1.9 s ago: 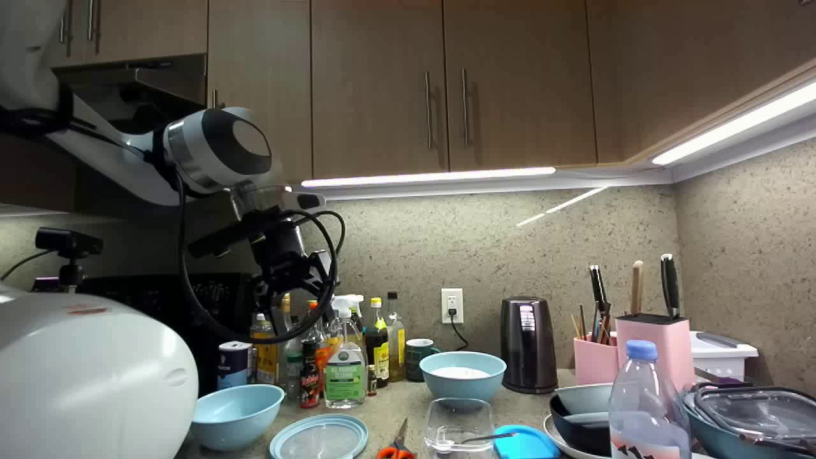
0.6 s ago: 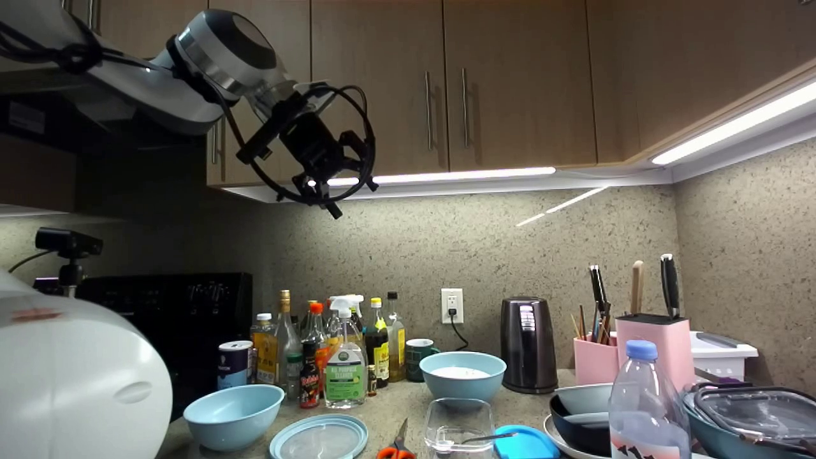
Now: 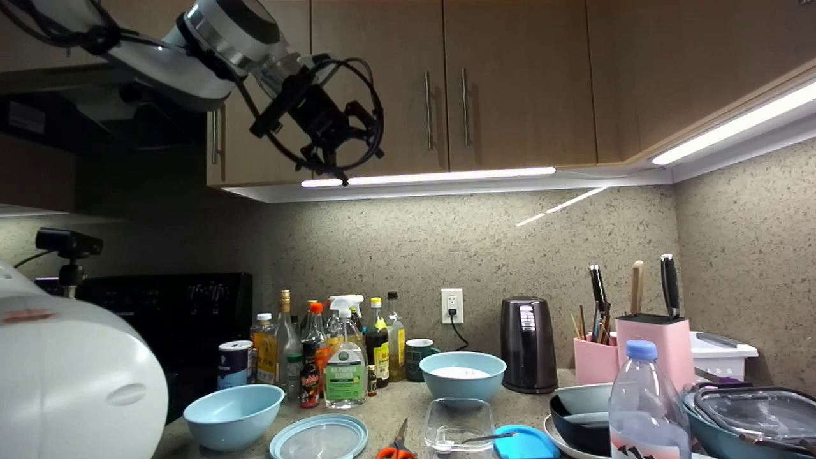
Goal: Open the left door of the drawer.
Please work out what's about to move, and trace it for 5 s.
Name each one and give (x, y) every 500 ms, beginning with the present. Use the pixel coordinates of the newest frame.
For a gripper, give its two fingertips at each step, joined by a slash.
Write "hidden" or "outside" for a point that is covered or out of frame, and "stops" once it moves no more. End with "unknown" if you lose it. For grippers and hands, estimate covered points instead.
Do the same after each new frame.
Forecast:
gripper: (380, 160)/(349, 186) (382, 98)/(356, 126) (386, 99)/(359, 126) (410, 70)/(385, 96) (414, 73)/(388, 96) (425, 84)/(398, 102) (425, 90)/(398, 107) (429, 98)/(402, 114) (434, 106)/(406, 121) (443, 109)/(416, 123) (443, 112)/(415, 126)

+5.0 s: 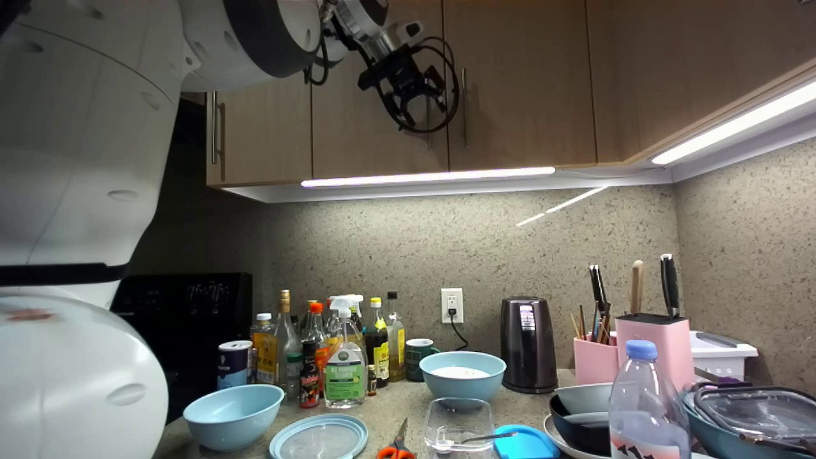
gripper: (443, 112)/(415, 126) (445, 117)/(414, 129) (437, 131)/(417, 136) (435, 125)/(430, 127) (435, 121)/(431, 123) (429, 111)/(426, 113) (413, 68)/(411, 72) (414, 70)/(412, 74) (416, 90)/(408, 98) (420, 100)/(406, 111) (430, 112)/(411, 121)

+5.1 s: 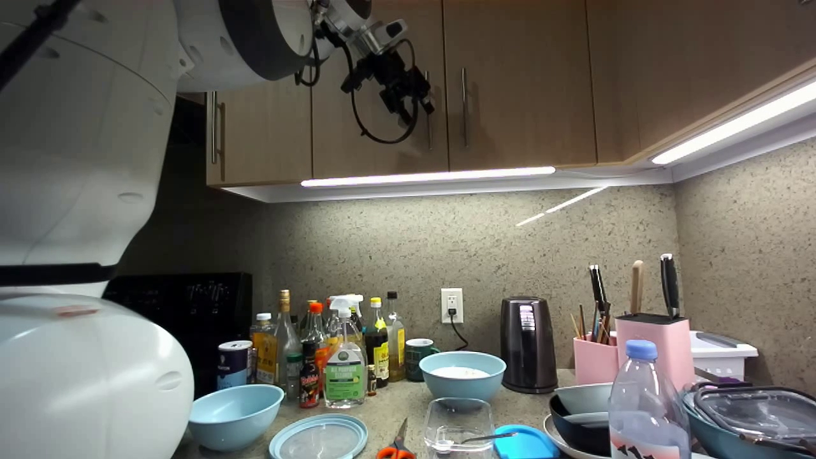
gripper: (431, 113)/(412, 123) (431, 114)/(409, 124) (438, 118)/(410, 127) (436, 127)/(409, 132) (434, 131)/(421, 133) (434, 127)/(430, 129) (431, 121)/(428, 123) stops

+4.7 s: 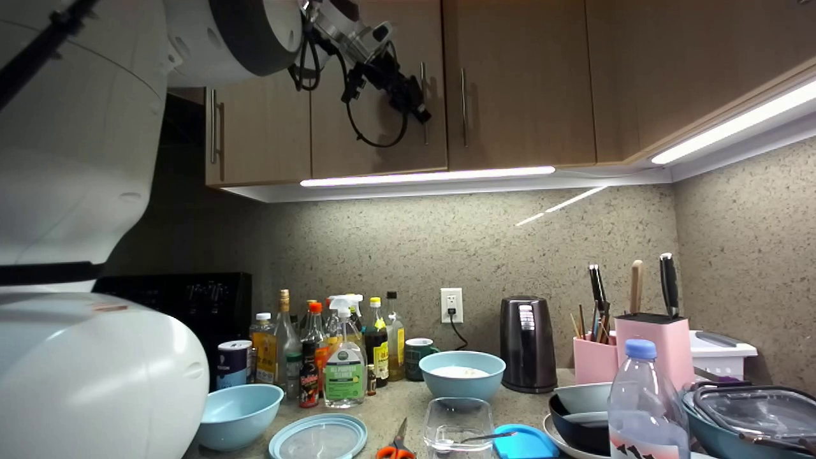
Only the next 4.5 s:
wooden cabinet door with metal handle: (377, 85) (377, 85) (375, 83) (375, 83) (371, 82) (367, 81) stops
gripper: (428, 119)/(426, 121) (427, 117)/(424, 119) (419, 109)/(416, 110) (419, 108)/(416, 110) (409, 101)/(407, 103) (392, 93)/(390, 95) (394, 94)/(391, 96) (377, 87)/(374, 89) (356, 83)/(354, 84) (358, 83)/(356, 84)

